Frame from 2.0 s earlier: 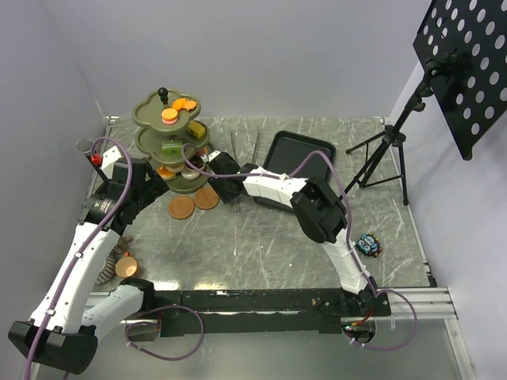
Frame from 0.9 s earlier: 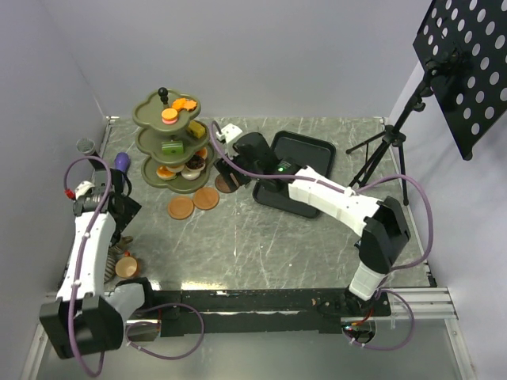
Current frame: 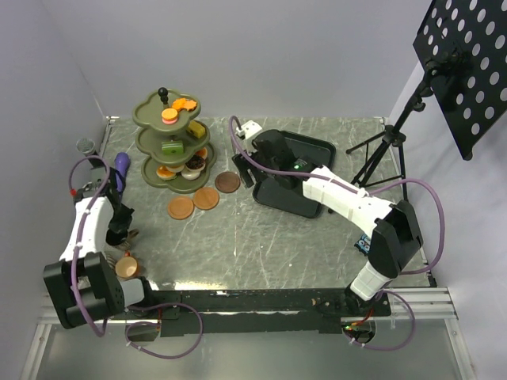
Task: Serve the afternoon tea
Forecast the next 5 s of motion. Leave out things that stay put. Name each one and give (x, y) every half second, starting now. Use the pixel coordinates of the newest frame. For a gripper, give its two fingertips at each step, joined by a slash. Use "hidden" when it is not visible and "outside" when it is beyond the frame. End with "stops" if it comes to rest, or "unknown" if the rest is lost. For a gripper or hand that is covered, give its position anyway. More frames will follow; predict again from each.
dark brown ribbed mug: (120, 239) (175, 212) (210, 213) (212, 212) (212, 211) (212, 211) (212, 211) (212, 207) (224, 172) stops
robot's left gripper: (126, 229)/(126, 229) (180, 206)/(180, 206) (218, 208)/(218, 207) (208, 207)/(228, 204) (178, 198)/(202, 187) (142, 207)/(164, 189) (139, 209)/(160, 190) (136, 209)/(158, 191) (130, 209)/(152, 189) stops
robot's right gripper: (243, 174)/(260, 161) (246, 181)/(263, 169) (250, 187)/(268, 176) (252, 196)/(267, 185) (233, 205)/(242, 194) (223, 218)/(228, 205) (224, 216)/(226, 210) (221, 209)/(221, 209) (232, 179)/(233, 178) stops

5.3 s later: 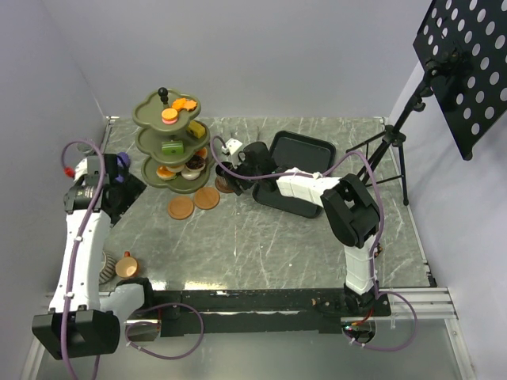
grey striped mug: (98, 268) (98, 268) (98, 268) hidden hidden (135, 219) (174, 225) (213, 231) stops
robot's left gripper: (119, 215)/(139, 192) (95, 255)/(103, 227) (96, 261)/(102, 237) (96, 249)/(96, 248) (111, 210)/(111, 210) (150, 203)/(150, 203) (208, 222)/(208, 222) (226, 236)/(226, 236) (225, 230)/(232, 237) (204, 203)/(223, 213) (160, 193)/(183, 186)
robot's right gripper: (229, 186)/(241, 173) (231, 176)/(245, 162) (233, 169)/(248, 155) (236, 169)/(251, 154) (238, 167)/(253, 153) (245, 168)/(262, 155) (259, 173)/(278, 161) (269, 186)/(288, 176) (267, 207)/(284, 198) (245, 235)/(254, 220) (232, 239)/(237, 222)

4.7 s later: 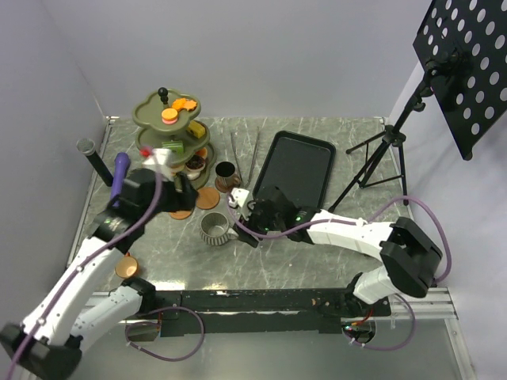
grey striped mug: (215, 230) (215, 230) (209, 217) (204, 199) (204, 192) stops
robot's left gripper: (176, 192)/(199, 194) (157, 194)/(179, 185) (135, 190)/(158, 176) (119, 196)/(142, 177) (118, 197)/(142, 177) (118, 197)/(142, 177) (119, 209)/(144, 187) (121, 251)/(133, 224) (129, 262)/(130, 237) (124, 269)/(122, 249) (118, 256)/(118, 243)
robot's right gripper: (238, 238)/(246, 221) (227, 241)/(232, 226) (228, 230)/(229, 227) (212, 206)/(214, 202) (214, 197)/(217, 194) (215, 200)/(218, 197) (209, 202)/(222, 188) (226, 176)/(243, 161) (266, 157)/(286, 145) (263, 160)/(282, 147) (261, 158)/(280, 146)

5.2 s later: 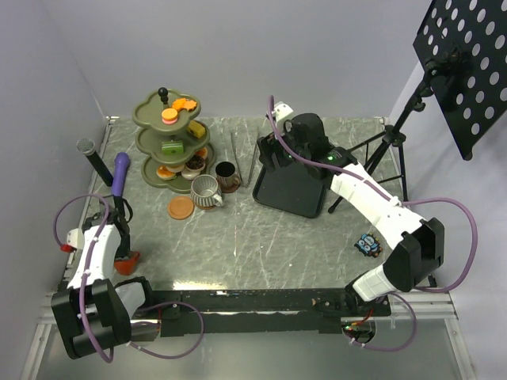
small orange cup: (124, 264) (124, 261) (124, 262) (124, 263) (122, 258) (121, 242) (144, 223) (179, 210) (186, 204) (188, 198) (192, 197)
robot's left gripper: (120, 258)/(120, 247) (118, 249)/(118, 249) (118, 266)/(119, 242) (118, 271)/(118, 243) (117, 270)/(117, 251) (120, 257)/(120, 257) (137, 220)/(138, 220) (176, 220)/(176, 220) (191, 213)/(191, 213) (193, 209)/(194, 209) (182, 208)/(198, 193)
robot's right gripper: (260, 158)/(279, 145) (261, 160)/(279, 147) (260, 160)/(279, 147) (260, 162)/(278, 149) (261, 165)/(279, 151) (262, 167)/(280, 154) (259, 157)/(277, 143) (220, 202)/(231, 182) (205, 217)/(213, 199) (207, 213)/(211, 204) (209, 207)/(211, 205)

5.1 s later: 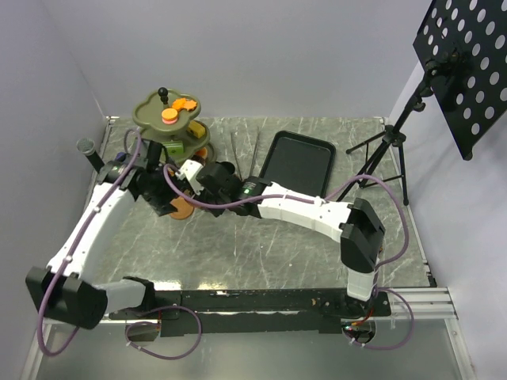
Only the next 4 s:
small orange cup: (193, 196) (192, 198) (176, 202) stops
robot's left gripper: (177, 209)/(196, 191) (116, 201)/(138, 176) (92, 202)/(117, 177) (89, 200)/(116, 176) (89, 200)/(116, 176) (89, 200)/(116, 176) (90, 200)/(117, 177) (90, 201)/(117, 178) (89, 205)/(113, 179)
robot's right gripper: (208, 205)/(209, 203) (205, 209)/(206, 207) (182, 212)/(184, 210) (187, 217)/(189, 215) (187, 214)/(189, 212) (185, 210)/(187, 208) (183, 212)/(189, 208) (184, 220)/(200, 206) (190, 200)/(210, 185)

